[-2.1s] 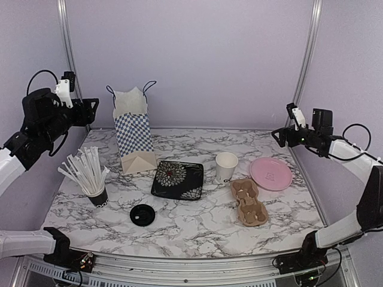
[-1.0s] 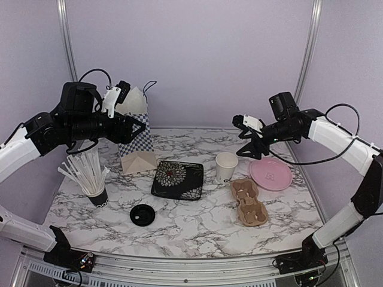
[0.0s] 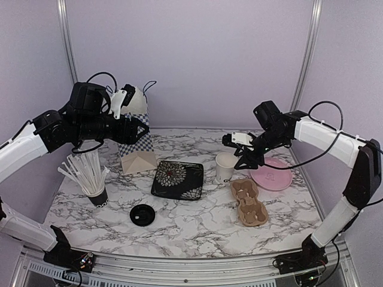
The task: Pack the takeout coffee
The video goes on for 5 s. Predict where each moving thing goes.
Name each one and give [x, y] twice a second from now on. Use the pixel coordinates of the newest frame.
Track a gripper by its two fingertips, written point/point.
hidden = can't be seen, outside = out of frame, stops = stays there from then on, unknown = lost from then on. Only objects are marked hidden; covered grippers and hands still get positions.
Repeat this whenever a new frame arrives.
white paper cup: [226, 167] [226, 167] [226, 167] [207, 187] [197, 207] [200, 211] stops
black cup lid: [142, 215] [142, 215] [142, 215] [142, 215] [142, 215] [142, 215] [142, 215] [142, 215] [142, 215] [146, 209] [157, 170]
robot's left gripper: [132, 125]/[148, 130] [132, 125]/[149, 129] [130, 124]/[147, 127] [129, 115]/[145, 120] [123, 128]/[138, 137] [138, 155]/[149, 170] [140, 206]/[146, 220] [146, 217]/[152, 228] [144, 217]/[149, 225] [147, 223]/[148, 225] [166, 168]/[167, 170]
robot's right gripper: [235, 168]/[235, 156] [232, 169]/[232, 159] [226, 170]/[226, 170] [209, 188]/[209, 188] [200, 218]/[200, 218] [207, 223]/[202, 214] [230, 173]/[230, 163] [229, 168]/[230, 160] [228, 172]/[228, 164] [227, 173]/[228, 166] [224, 143]/[226, 131]

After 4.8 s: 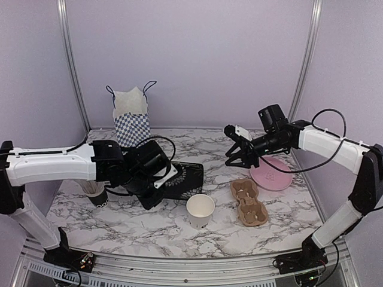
black cup lid: [152, 196] [166, 140] [176, 133] [180, 134] [183, 137] [183, 137] [183, 137] [184, 138] [187, 134] [185, 129] [189, 132]
robot's left gripper: [159, 197]/[160, 199] [174, 151]/[175, 153] [185, 147]/[187, 150] [191, 148]/[192, 151] [192, 151]/[194, 153] [193, 152]/[194, 154] [193, 151]/[195, 154] [194, 153]/[195, 155] [197, 151]/[198, 153] [190, 141]/[191, 144] [197, 149]/[198, 152]
robot's right gripper: [226, 163]/[227, 155] [220, 118]/[219, 114] [204, 124]/[193, 128] [197, 130]/[184, 136] [195, 132]/[182, 137] [195, 133]/[182, 137] [195, 133]/[182, 138] [197, 134]/[184, 138] [195, 135]/[183, 140] [209, 126]/[193, 130] [204, 128]/[187, 132]

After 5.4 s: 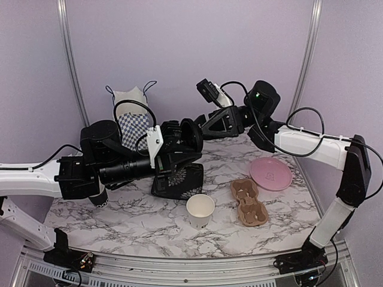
black cup lid: [191, 135] [194, 133] [195, 132] [197, 121] [195, 163] [202, 190] [204, 201] [203, 201] [202, 203] [199, 207] [199, 207]
robot's left gripper: [199, 151]/[200, 154] [201, 148]/[202, 151] [201, 144]/[205, 151] [165, 140]/[184, 165] [137, 151]/[160, 164] [135, 150]/[159, 162] [135, 154]/[159, 166] [134, 154]/[158, 167] [134, 155]/[158, 167] [134, 156]/[158, 168] [145, 160]/[168, 168]
robot's right gripper: [202, 131]/[184, 134] [201, 131]/[185, 134] [201, 131]/[186, 133] [206, 118]/[198, 118] [200, 173]/[197, 160] [209, 206]/[202, 191] [207, 207]/[201, 192] [206, 207]/[199, 192] [204, 209]/[198, 194] [202, 213]/[195, 195] [204, 207]/[196, 185]

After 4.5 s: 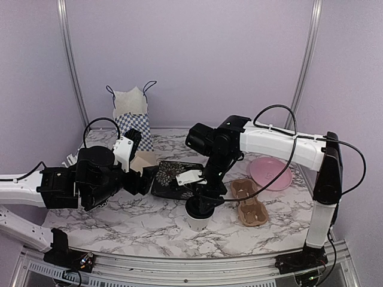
robot's left gripper: [134, 156]/[158, 168] [147, 161]/[170, 169] [168, 194]/[190, 196] [172, 202]/[190, 200] [178, 204]/[195, 203] [179, 205]/[191, 203] [179, 206]/[191, 205] [181, 205]/[193, 204] [182, 203]/[195, 203] stops
robot's right gripper: [202, 213]/[195, 195] [205, 203]/[198, 181] [217, 191]/[219, 178] [213, 196]/[213, 188] [211, 199]/[211, 194] [209, 203]/[209, 199] [212, 208]/[211, 204] [211, 208]/[211, 206] [213, 207]/[213, 205] [215, 203]/[216, 202] [215, 203]/[216, 203]

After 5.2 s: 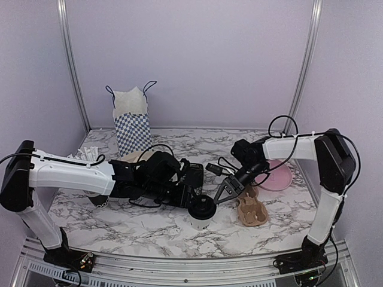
white paper cup: [202, 213] [198, 214] [197, 214] [197, 214] [196, 215] [198, 216] [199, 216] [199, 216] [198, 215] [199, 206] [217, 161]
black cup lid: [202, 207] [198, 207] [197, 207] [197, 208] [196, 208] [198, 210] [199, 210] [199, 210] [198, 209] [200, 200] [219, 152]
robot's left gripper: [183, 199]/[197, 201] [178, 184]/[196, 189] [173, 205]/[185, 205] [176, 208]/[185, 208] [176, 208]/[184, 208] [177, 198]/[188, 199] [169, 165]/[190, 172] [151, 121]/[177, 127] [144, 126]/[170, 131] [143, 126]/[169, 131] [141, 125]/[166, 130]
robot's right gripper: [215, 203]/[216, 203] [216, 205]/[215, 202] [213, 199]/[214, 197] [212, 204]/[211, 202] [210, 208]/[211, 208] [211, 205]/[211, 201] [216, 199]/[213, 184] [207, 208]/[198, 185] [203, 216]/[195, 198] [202, 212]/[195, 195] [221, 154]/[224, 141]

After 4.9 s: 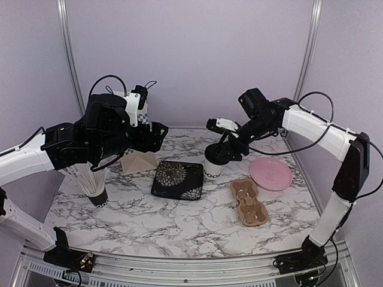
white paper cup: [215, 162] [232, 152] [232, 152] [231, 154] [231, 154] [231, 154] [231, 154] [231, 154] [231, 154] [231, 154] hidden
black cup lid: [217, 154] [233, 144] [233, 144] [232, 146] [232, 146] [232, 146] [232, 146] [232, 146] [232, 146] [232, 146] hidden
blue checkered paper bag: [134, 132] [134, 132] [134, 132] [134, 132] [134, 132] [134, 132] [134, 132] [134, 132] [131, 123] [148, 107] [179, 154]
robot's left gripper: [141, 125]/[167, 130] [137, 129]/[161, 135] [132, 128]/[156, 133] [128, 127]/[153, 133] [115, 109]/[140, 112] [91, 83]/[111, 76] [105, 105]/[117, 101] [112, 108]/[117, 107] [114, 97]/[114, 97] [134, 58]/[134, 58] [160, 108]/[161, 108]
robot's right gripper: [218, 160]/[220, 146] [230, 146]/[238, 138] [231, 146]/[239, 139] [229, 149]/[238, 141] [228, 146]/[240, 138] [232, 136]/[243, 127] [231, 147]/[241, 138] [230, 146]/[240, 137] [231, 145]/[241, 136] [243, 143]/[253, 132] [255, 158]/[265, 148]

